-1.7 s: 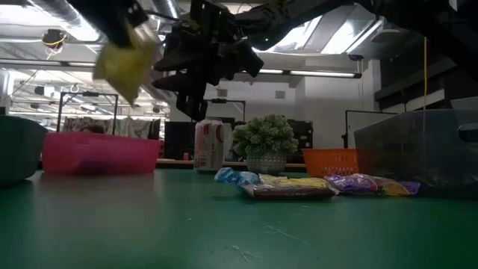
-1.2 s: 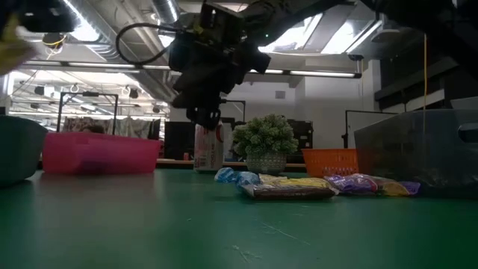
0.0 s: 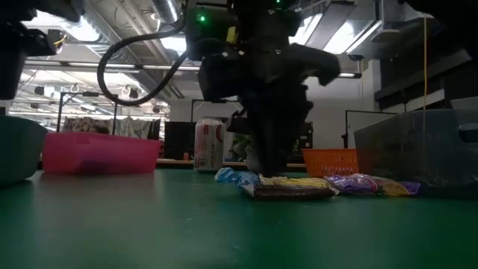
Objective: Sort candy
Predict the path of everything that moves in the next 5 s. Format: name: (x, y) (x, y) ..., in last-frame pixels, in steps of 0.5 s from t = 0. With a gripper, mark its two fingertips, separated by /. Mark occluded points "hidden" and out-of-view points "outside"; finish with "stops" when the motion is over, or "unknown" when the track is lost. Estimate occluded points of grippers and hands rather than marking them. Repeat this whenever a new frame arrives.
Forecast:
blue wrapped candy: (237, 178) (236, 180) (235, 182) (227, 177) (219, 126) (256, 128) (294, 129) (331, 130) hidden hidden hidden
yellow candy packet: (294, 182) (289, 182) (288, 182) (285, 181) stops
robot's left gripper: outside (10, 96)/outside (11, 96)/outside (15, 94)/outside (86, 75)/(77, 66) (140, 47)/(138, 39) (177, 37)/(180, 29) (199, 35)/(203, 26) (209, 43)/(214, 34) (222, 109)/(231, 100) (241, 159)/(253, 150)
robot's right gripper: (277, 172)/(269, 176) (270, 190)/(260, 188) (267, 190)/(259, 188) (265, 183)/(264, 183) (254, 134)/(253, 134) (288, 106)/(288, 106) (335, 106)/(335, 106) (349, 131)/(349, 131) (353, 133)/(350, 133) (348, 133)/(345, 133) (345, 133)/(342, 133)

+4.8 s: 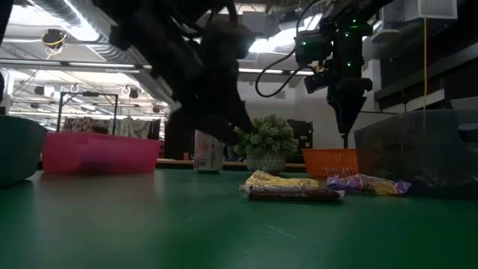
yellow candy packet: (282, 181) (282, 181) (282, 181) (281, 181) (278, 164) (224, 137) (136, 109) (48, 80) (9, 72) hidden hidden
robot's left gripper: (238, 140)/(248, 130) (242, 170)/(254, 161) (257, 182)/(270, 172) (263, 177)/(263, 176) (267, 160)/(267, 160) (250, 89)/(250, 89) (114, 8)/(114, 8) outside (15, 46)/(15, 46) (32, 63)/(29, 56) (81, 63)/(81, 56)
robot's right gripper: (345, 133)/(342, 133) (341, 133)/(338, 133) (339, 133)/(337, 133) (339, 133)/(337, 133) (339, 131)/(335, 131) (338, 114)/(329, 113) (326, 80)/(310, 89) (333, 67)/(312, 78) (333, 67)/(312, 78) (333, 68)/(312, 78) (347, 89)/(325, 98)

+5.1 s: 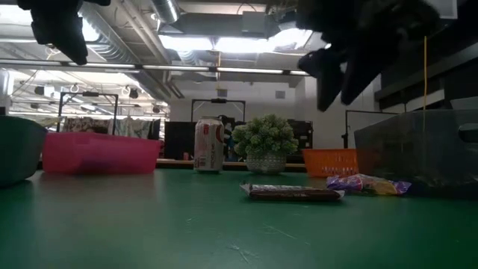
purple candy bag: (368, 185) (368, 185) (368, 185) (369, 185) (369, 185) (368, 184) (365, 182) (359, 180) (336, 171) (257, 128) (197, 87)
robot's left gripper: (82, 62)/(82, 56) (82, 62)/(82, 56) (90, 61)/(89, 54) (90, 60)/(90, 53) (90, 60)/(90, 53) (90, 60)/(90, 53) (90, 60)/(90, 53) (90, 60)/(90, 53) (100, 58)/(101, 52) (101, 58)/(102, 51) (123, 46)/(123, 38)
robot's right gripper: (344, 101)/(323, 109) (308, 114)/(291, 118) (319, 135)/(297, 138) (331, 181)/(309, 182) (328, 167)/(305, 170) (351, 176)/(319, 177) (347, 189)/(320, 186) (332, 187)/(331, 187) (318, 185)/(317, 185) (237, 122)/(237, 122) (177, 76)/(177, 76)

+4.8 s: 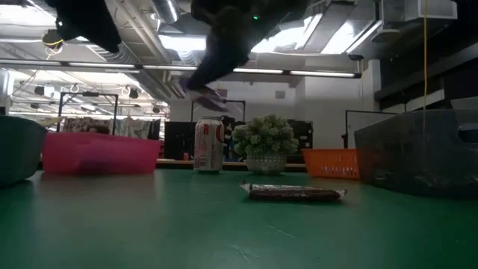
purple candy bag: (203, 94) (187, 76) (171, 58) (164, 51) (164, 52) (163, 52) (156, 58) (137, 73) (120, 85) (118, 89) (110, 125)
robot's left gripper: (116, 51)/(117, 44) (134, 50)/(137, 39) (145, 49)/(150, 37) (148, 51)/(153, 41) (150, 47)/(150, 46) (149, 48)/(149, 48) (143, 54)/(143, 54) (121, 74)/(121, 74) (104, 88)/(104, 88) stops
robot's right gripper: (191, 89)/(191, 89) (162, 52)/(162, 52) (160, 42)/(160, 42) (158, 37)/(158, 37) (158, 36)/(158, 36) (155, 34)/(156, 35) (156, 26)/(163, 33) (173, 29)/(178, 37) (200, 40)/(199, 53) (205, 51)/(202, 65) (252, 67)/(243, 81)

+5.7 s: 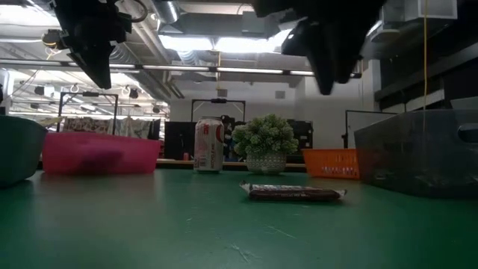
brown chocolate bar: (294, 193) (294, 193) (294, 193) (294, 193) (294, 193) (294, 193) (294, 193) (290, 139) (356, 88) (403, 88) hidden
robot's left gripper: (104, 88)/(107, 88) (104, 88)/(107, 88) (107, 87)/(111, 87) (110, 86)/(114, 86) stops
robot's right gripper: (340, 84)/(326, 95) (344, 122)/(324, 127) (313, 164)/(301, 160) (312, 192)/(303, 185) (326, 214)/(316, 206) (324, 214)/(318, 210) (326, 215)/(320, 210) (317, 150)/(312, 151) (374, 92)/(367, 94) (441, 83)/(432, 83) (450, 83)/(432, 82)

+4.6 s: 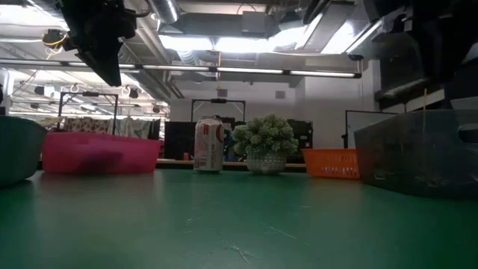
robot's left gripper: (114, 85)/(118, 85) (114, 85)/(118, 85) (148, 72)/(149, 72) (185, 36)/(186, 35) (153, 19)/(153, 19) (132, 42)/(132, 42) (121, 60)/(121, 60) (120, 78)/(120, 78) stops
robot's right gripper: (443, 83)/(432, 83) (451, 83)/(431, 82) (446, 83)/(431, 83) (401, 87)/(400, 87) (357, 51)/(357, 51) (360, 62)/(360, 62) (366, 74)/(366, 74) (364, 98)/(364, 98) (365, 113)/(364, 114) (362, 123)/(362, 123) (362, 123)/(362, 123)

